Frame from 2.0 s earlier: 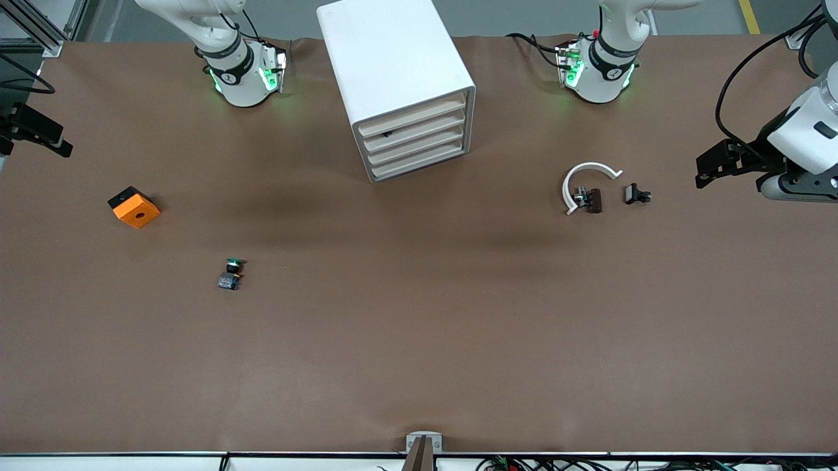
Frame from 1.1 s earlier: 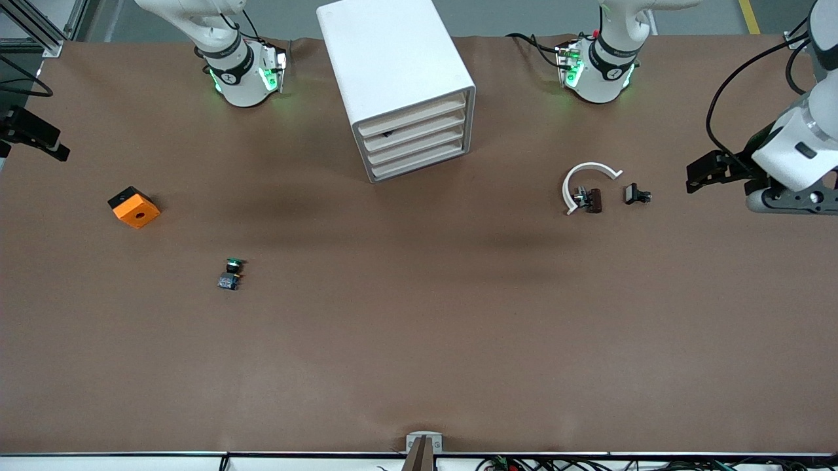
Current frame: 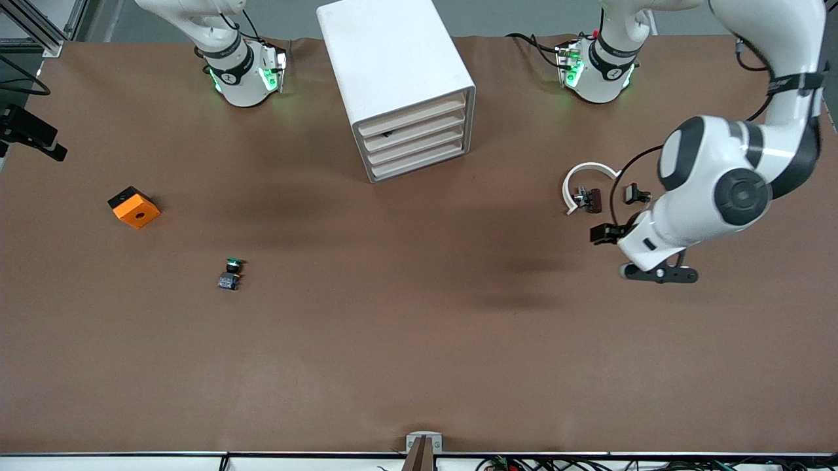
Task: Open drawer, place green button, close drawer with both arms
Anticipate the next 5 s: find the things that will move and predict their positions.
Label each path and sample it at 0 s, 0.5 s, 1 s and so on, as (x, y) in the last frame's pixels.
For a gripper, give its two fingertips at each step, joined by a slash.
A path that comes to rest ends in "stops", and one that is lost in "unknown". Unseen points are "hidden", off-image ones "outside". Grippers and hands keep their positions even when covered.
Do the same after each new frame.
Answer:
white drawer: (406, 115) (406, 115) (406, 115) (406, 115) (406, 115) (406, 115) (406, 115) (406, 115) (406, 115) (408, 121) (415, 140)
robot's left gripper: (598, 240)/(639, 243) (546, 243)/(583, 232) (494, 218)/(523, 194) (470, 197)/(488, 166) (452, 182)/(461, 152) (447, 166)/(452, 145) (436, 150)/(441, 132) (437, 143)/(440, 133) (435, 136)/(436, 131) (438, 145)/(439, 140) (444, 167)/(445, 162)
robot's right gripper: (7, 152)/(62, 156) (5, 154)/(61, 158) (5, 154)/(60, 158) (52, 196)/(100, 200) (73, 225)/(119, 231) (157, 263)/(195, 269) (191, 276)/(224, 283) (203, 277)/(235, 283) (209, 276)/(240, 283) (217, 278)/(237, 282) (229, 275)/(242, 280)

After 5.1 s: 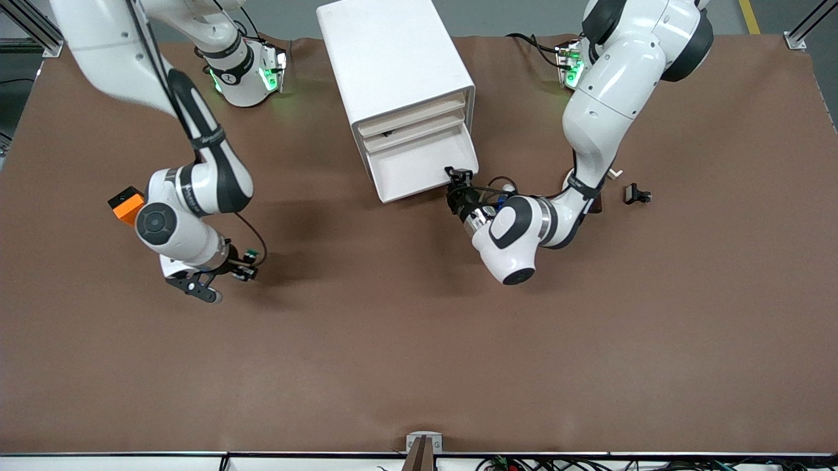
green push button: (246, 264) (302, 236) (357, 207) (412, 178) (419, 190) stops
white drawer: (416, 145) (419, 153) (422, 161) stops
robot's left gripper: (446, 173)/(447, 167) (452, 196)/(453, 189) (453, 205)/(455, 194) (452, 217)/(457, 187) (454, 233)/(471, 202) (468, 263)/(493, 240) (478, 279)/(508, 259) (459, 270)/(493, 254) (436, 246)/(470, 235) (426, 234)/(459, 224) (413, 221)/(446, 213)
robot's right gripper: (237, 269)/(250, 275) (300, 226)/(313, 236) (381, 182)/(392, 194) (404, 177)/(414, 188) (409, 188)/(419, 199) (400, 183)/(426, 204) (345, 196)/(381, 215) (232, 225)/(277, 235) (117, 245)/(166, 244) (63, 238)/(113, 239) (11, 209)/(67, 213)

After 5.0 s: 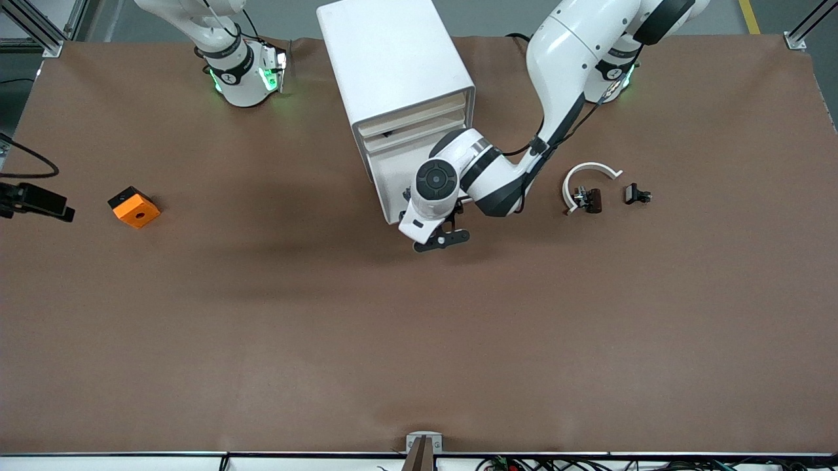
white drawer: (423, 166) (419, 151) (414, 136) (408, 121) stops
robot's left gripper: (414, 222)/(447, 214) (407, 206)/(439, 197) (401, 190)/(432, 180) (393, 176)/(424, 166) (389, 169)/(420, 159) (389, 169)/(419, 158) (388, 166)/(418, 155) (394, 176)/(424, 164) (454, 241)/(485, 221) (526, 247)/(563, 228) (598, 208)/(644, 198)
robot's right gripper: (14, 212)/(69, 215) (6, 184)/(62, 188) (7, 162)/(63, 165) (4, 161)/(59, 166) (1, 159)/(53, 167) (4, 156)/(56, 163) (9, 152)/(62, 159) stops

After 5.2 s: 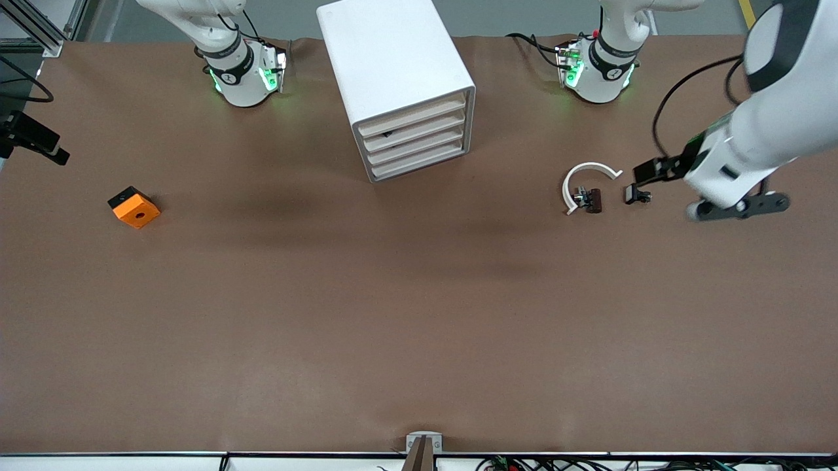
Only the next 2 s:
robot's left gripper: (633, 186)/(681, 179) (702, 158)/(753, 159) (711, 186)/(766, 188) (704, 195)/(760, 198) (710, 196)/(766, 198)

